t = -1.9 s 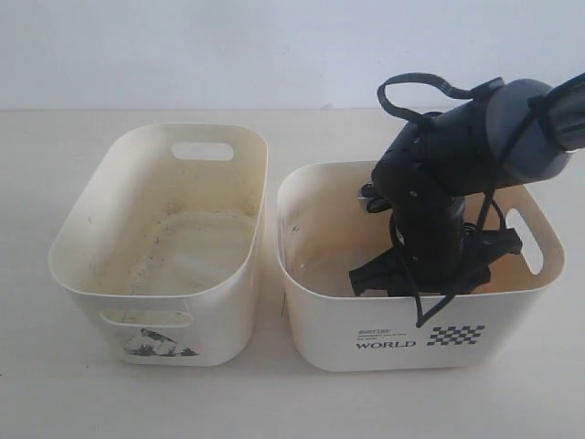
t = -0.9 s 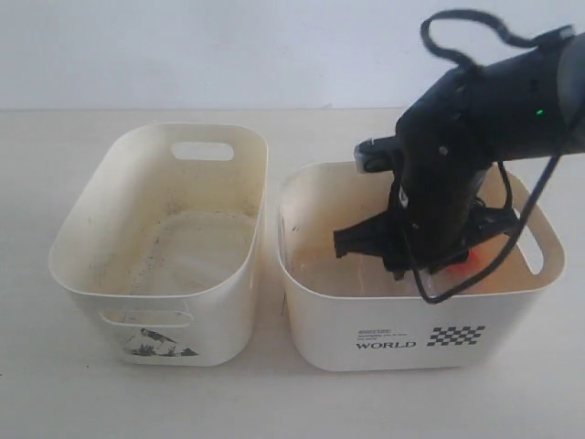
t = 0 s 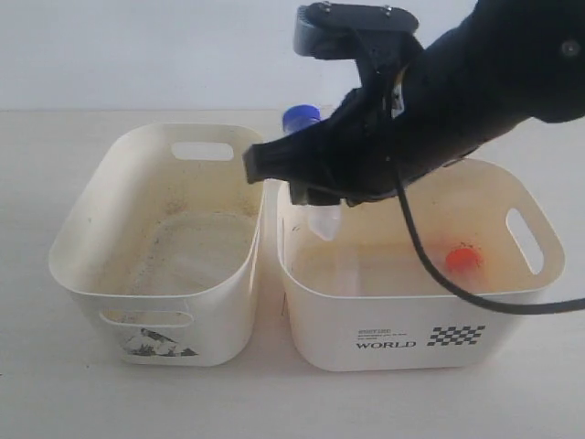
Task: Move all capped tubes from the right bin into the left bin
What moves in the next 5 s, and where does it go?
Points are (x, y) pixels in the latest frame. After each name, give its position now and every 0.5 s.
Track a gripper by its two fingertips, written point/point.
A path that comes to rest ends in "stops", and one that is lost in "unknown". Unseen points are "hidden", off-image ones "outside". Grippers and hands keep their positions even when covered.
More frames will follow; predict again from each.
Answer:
blue-capped clear tube: (313, 172) (210, 124) (174, 177) (211, 241) (220, 255) stops
orange-capped clear tube: (346, 279) (346, 279) (346, 279) (361, 279) (371, 279) (381, 279) (386, 278) (381, 279) (376, 279) stops
robot's right gripper: (283, 190)/(319, 187) (182, 149)/(220, 144) (141, 195)/(194, 181) (162, 142)/(164, 141) (301, 162)/(302, 161) (409, 195)/(411, 194) (374, 153)/(376, 152) (411, 197)/(412, 197) (380, 231)/(382, 231) (367, 255)/(369, 255) (367, 286)/(368, 286)

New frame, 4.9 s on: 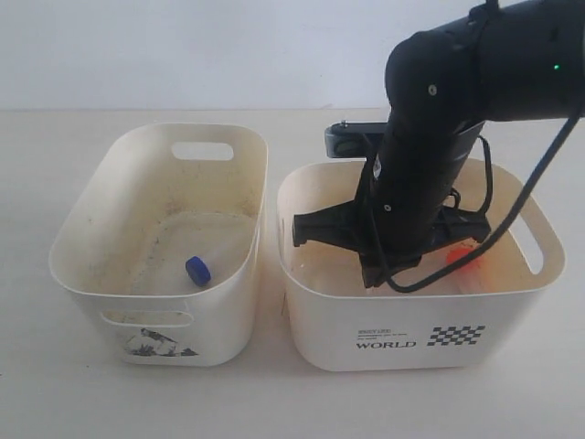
robot's right gripper: (366, 280)/(368, 280) (344, 295)/(384, 291) (335, 290)/(392, 287) (340, 302)/(397, 300) (364, 328)/(367, 328) (356, 277)/(356, 277) (366, 232)/(366, 232) (345, 256)/(417, 267) (333, 275)/(394, 299) (340, 304)/(395, 328) (352, 318)/(387, 329)

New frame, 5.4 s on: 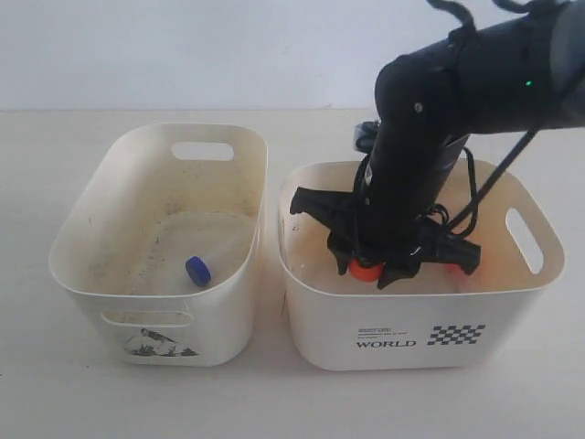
blue-capped clear tube: (222, 256) (222, 256) (222, 256) (217, 247) (211, 226) (211, 216) stops
orange-capped clear tube: (375, 247) (370, 169) (243, 118) (205, 199) (200, 265) (177, 262) (212, 245) (218, 238) stops
robot's right gripper: (341, 267)/(378, 280) (335, 198)/(376, 205) (200, 145)/(244, 147) (160, 216)/(226, 202) (214, 188)/(215, 187) (377, 152)/(379, 152) (376, 203)/(377, 202) (406, 235)/(408, 234) (445, 248)/(447, 248) (446, 268)/(448, 268) (443, 281)/(444, 280)

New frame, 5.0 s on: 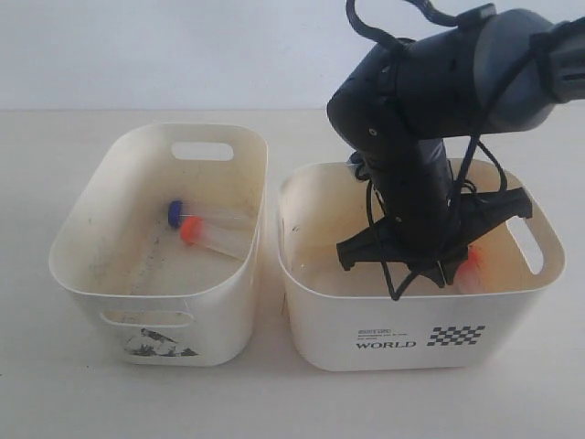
robot's right gripper: (443, 281)/(444, 280) (472, 300)/(473, 299) (464, 283)/(483, 274) (450, 280)/(510, 259) (458, 288)/(511, 265) (447, 291)/(496, 261) (455, 310)/(498, 276) (453, 328)/(495, 296) (461, 325)/(461, 325) (439, 285)/(439, 284) (444, 285)/(444, 285)

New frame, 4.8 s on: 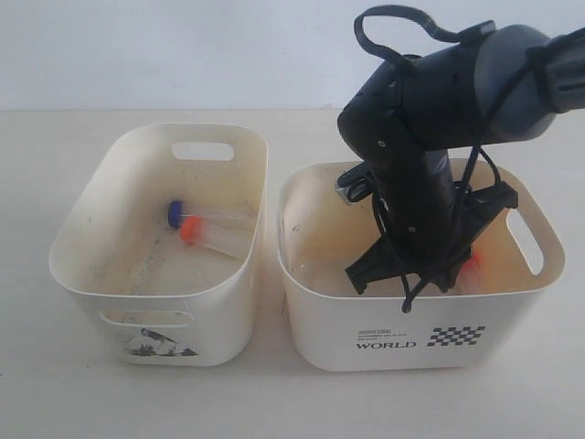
robot's right gripper: (444, 285)/(444, 285) (444, 285)/(444, 285) (444, 285)/(444, 285) (444, 285)/(444, 285) (444, 285)/(444, 285) (444, 285)/(444, 285) (435, 281)/(435, 281) (409, 268)/(409, 268) (449, 266)/(460, 262) (437, 293)/(494, 265) (461, 317)/(501, 290)

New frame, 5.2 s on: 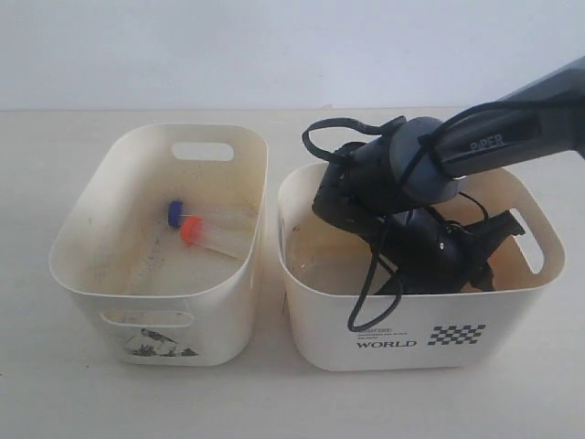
orange-capped clear tube: (218, 238) (218, 238) (218, 238) (218, 238) (216, 240) (210, 248) (214, 242) (218, 238) stops
orange-capped clear tube: hidden hidden (390, 222) (256, 191) (199, 250) (169, 276) (158, 283) stops
robot's right gripper: (468, 314)/(493, 299) (427, 272)/(456, 262) (410, 230)/(443, 223) (206, 137)/(241, 132) (199, 157)/(205, 156) (312, 85)/(312, 85) (385, 115)/(386, 115) (419, 55)/(420, 55) outside outside outside

